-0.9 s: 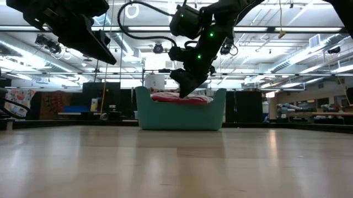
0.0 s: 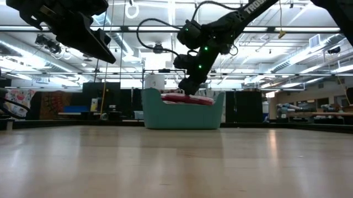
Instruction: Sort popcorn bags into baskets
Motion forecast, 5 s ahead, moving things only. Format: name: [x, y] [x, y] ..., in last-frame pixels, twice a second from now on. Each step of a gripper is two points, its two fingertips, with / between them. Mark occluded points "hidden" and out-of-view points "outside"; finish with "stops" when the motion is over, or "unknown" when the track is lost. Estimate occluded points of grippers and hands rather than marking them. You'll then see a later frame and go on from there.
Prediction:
robot's left gripper: [112, 60]/[107, 57] [107, 58]/[100, 54] [106, 58]/[99, 54] [105, 21]/[98, 16] [82, 11]/[74, 4] [74, 18]/[67, 10] [77, 31]/[70, 26] [66, 23]/[54, 17] [69, 29]/[58, 24] outside outside
robot's right gripper: [185, 94]/[188, 90] [186, 95]/[188, 91] [184, 77]/[187, 74] [196, 57]/[198, 57] [221, 61]/[223, 63] [238, 61]/[240, 66] [253, 73]/[253, 79] [251, 74]/[253, 79] stops

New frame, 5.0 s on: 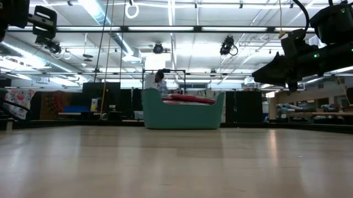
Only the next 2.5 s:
robot's left gripper: outside [5, 2]/outside outside stops

